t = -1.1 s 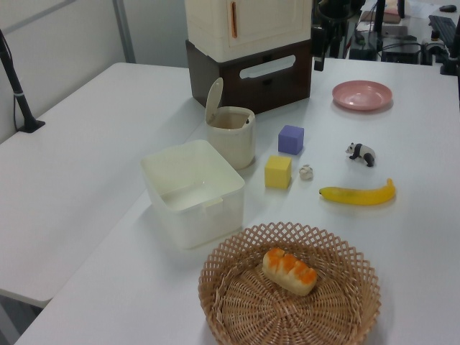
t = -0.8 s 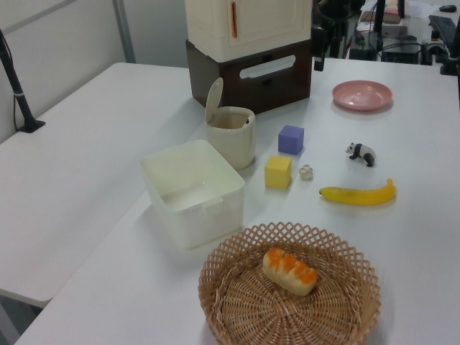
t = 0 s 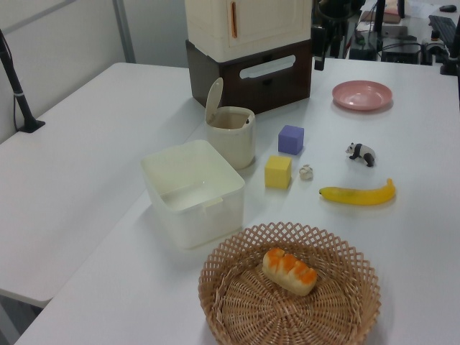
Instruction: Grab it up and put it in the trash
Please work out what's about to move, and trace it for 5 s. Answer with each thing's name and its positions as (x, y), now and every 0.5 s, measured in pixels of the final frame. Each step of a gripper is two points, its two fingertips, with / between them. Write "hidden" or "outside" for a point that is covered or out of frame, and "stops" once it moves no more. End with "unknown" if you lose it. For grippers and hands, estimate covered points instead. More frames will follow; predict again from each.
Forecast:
crumpled white paper ball: (306, 172) (306, 172) (306, 172) (306, 172) (306, 172) (306, 172) (306, 172) (306, 173) (305, 168) (298, 143) (272, 103)
gripper: (333, 58)/(319, 71) (334, 57)/(320, 69) (334, 59)/(320, 71) (332, 65)/(319, 79) (323, 99)/(312, 114) (317, 145)/(309, 164) (311, 154)/(302, 173) (310, 164)/(302, 182) (308, 172)/(303, 183) (302, 143)/(298, 151) (273, 99)/(268, 106)

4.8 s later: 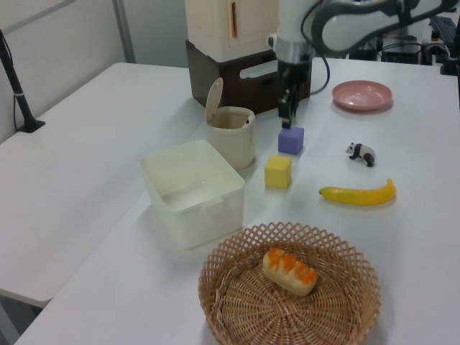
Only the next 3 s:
crumpled white paper ball: (290, 121) (253, 84) (239, 94) hidden hidden hidden hidden
gripper: (291, 122)/(286, 129) (254, 83)/(248, 89) (237, 77)/(230, 85) (238, 56)/(219, 68) (238, 38)/(218, 47) (277, 68)/(256, 80) (315, 82)/(298, 96)

